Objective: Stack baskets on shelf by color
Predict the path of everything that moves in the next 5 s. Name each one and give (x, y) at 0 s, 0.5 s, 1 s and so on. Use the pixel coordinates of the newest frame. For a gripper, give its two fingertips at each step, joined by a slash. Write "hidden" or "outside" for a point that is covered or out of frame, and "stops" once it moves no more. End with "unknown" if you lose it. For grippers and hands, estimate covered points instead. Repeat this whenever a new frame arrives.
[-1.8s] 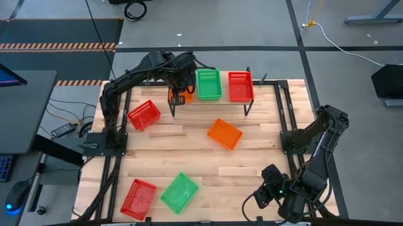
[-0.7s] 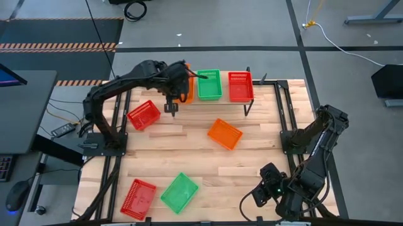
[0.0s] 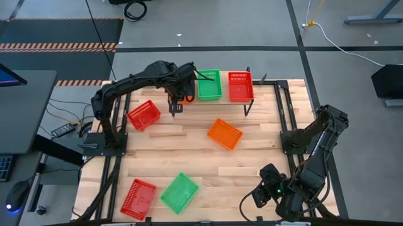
robot's left gripper: (182, 99)/(182, 99) (183, 96)/(183, 98) (181, 93)/(181, 97) (179, 94)/(180, 99) (181, 95)/(182, 99) (179, 99)/(179, 103) (184, 95)/(184, 99) (171, 93)/(171, 96) (154, 103)/(154, 106) (144, 115)/(146, 120) (148, 119)/(152, 126)

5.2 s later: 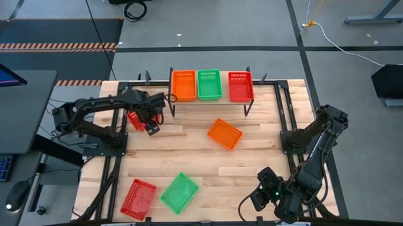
red plastic basket: (144, 115) (144, 115) (144, 115) (143, 115) (142, 115) (141, 114) (145, 117) (154, 123) (162, 129) (178, 145) (181, 145)
robot's left gripper: (148, 120)/(152, 127) (144, 117)/(149, 125) (145, 118)/(150, 125) (143, 118)/(148, 125) (142, 121)/(146, 128) (144, 125)/(144, 125) (135, 127)/(135, 127) (143, 117)/(144, 118) (150, 135)/(150, 135) (164, 153)/(164, 154) (164, 150)/(164, 150)
robot's right gripper: (251, 197)/(256, 194) (251, 197)/(256, 194) (251, 199)/(255, 196) (249, 198)/(254, 195) (247, 198)/(252, 195) (247, 198)/(252, 196) (246, 195)/(251, 192) (233, 186)/(236, 182) (217, 165)/(218, 159) (211, 156)/(210, 149) (213, 150)/(212, 143)

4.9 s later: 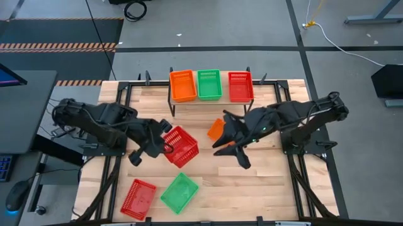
red plastic basket: (180, 146) (183, 141) (181, 148) (183, 144) (183, 146) (184, 147) (188, 145) (199, 135) (221, 111) (243, 87) (242, 84)
robot's left gripper: (165, 152)/(165, 152) (167, 146)/(167, 146) (165, 151)/(164, 152) (165, 148)/(165, 148) (166, 149)/(165, 149) (167, 148)/(167, 149) (176, 140)/(174, 142) (182, 119)/(177, 127) (178, 102)/(178, 114) (181, 93)/(182, 103) (182, 83)/(185, 91)
robot's right gripper: (214, 155)/(212, 148) (215, 149)/(213, 142) (219, 155)/(215, 148) (208, 156)/(206, 150) (205, 156)/(202, 147) (195, 162)/(191, 150) (192, 156)/(191, 156) (199, 154)/(199, 154) (225, 120)/(225, 120) (237, 100)/(237, 100) (236, 94)/(236, 94)

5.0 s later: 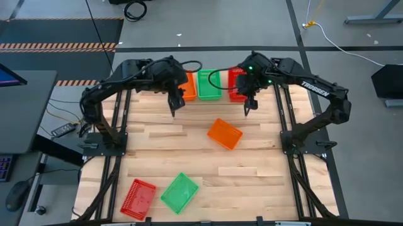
robot's left gripper: (182, 83)/(185, 91) (188, 81)/(192, 89) (190, 80)/(193, 88) (190, 80)/(193, 88) (186, 75)/(189, 83) (185, 83)/(189, 89) (179, 83)/(183, 89) (174, 86)/(177, 93) (172, 87)/(175, 94) (174, 81)/(176, 88) (176, 80)/(178, 88)
robot's right gripper: (236, 94)/(236, 94) (236, 92)/(236, 92) (235, 95)/(235, 92) (239, 97)/(239, 93) (239, 97)/(239, 93) (242, 99)/(243, 95) (244, 102)/(244, 98) (244, 102)/(245, 98) (244, 102)/(245, 98) (243, 111)/(242, 107) (241, 127)/(240, 122)

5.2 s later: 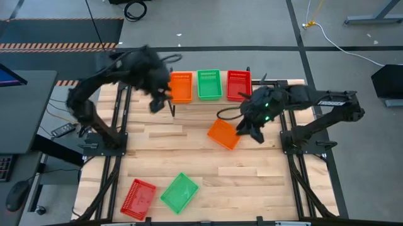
green plastic basket: (179, 193) (179, 193) (179, 193) (179, 193) (179, 193) (180, 192) (181, 191) (184, 186) (192, 168) (190, 156) (199, 151)
robot's left gripper: (172, 91)/(173, 98) (165, 140)/(162, 149) (180, 159)/(176, 167) (186, 169)/(181, 175) (185, 170)/(180, 176) (189, 173)/(184, 179) (190, 173)/(185, 179) (195, 163)/(191, 169) (193, 151)/(191, 154) (192, 139)/(192, 140) (198, 137)/(198, 138)
robot's right gripper: (236, 136)/(236, 131) (222, 154)/(222, 150) (226, 157)/(226, 153) (241, 157)/(239, 154) (241, 149)/(240, 145) (242, 149)/(241, 146) (236, 136)/(235, 132) (229, 130)/(229, 122) stops

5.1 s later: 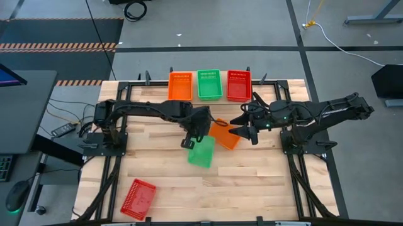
green plastic basket: (201, 151) (208, 132) (208, 127) (209, 122) (211, 120) (212, 112) (213, 103) (211, 89) (209, 77) (209, 79) (211, 80)
robot's left gripper: (200, 135)/(200, 135) (203, 117)/(203, 118) (199, 107)/(199, 107) (200, 109)/(200, 109) (203, 108)/(203, 108) (203, 99)/(203, 102) (191, 85)/(193, 92) (185, 86)/(187, 94) (185, 78)/(186, 84) (188, 82)/(189, 85) (184, 85)/(185, 87)
robot's right gripper: (228, 131)/(229, 122) (227, 141)/(226, 129) (219, 149)/(217, 135) (217, 148)/(214, 135) (217, 141)/(216, 137) (217, 138)/(217, 138) (211, 125)/(211, 125) (208, 104)/(208, 104) (205, 91)/(205, 91) (206, 94)/(206, 94) (209, 92)/(209, 92)

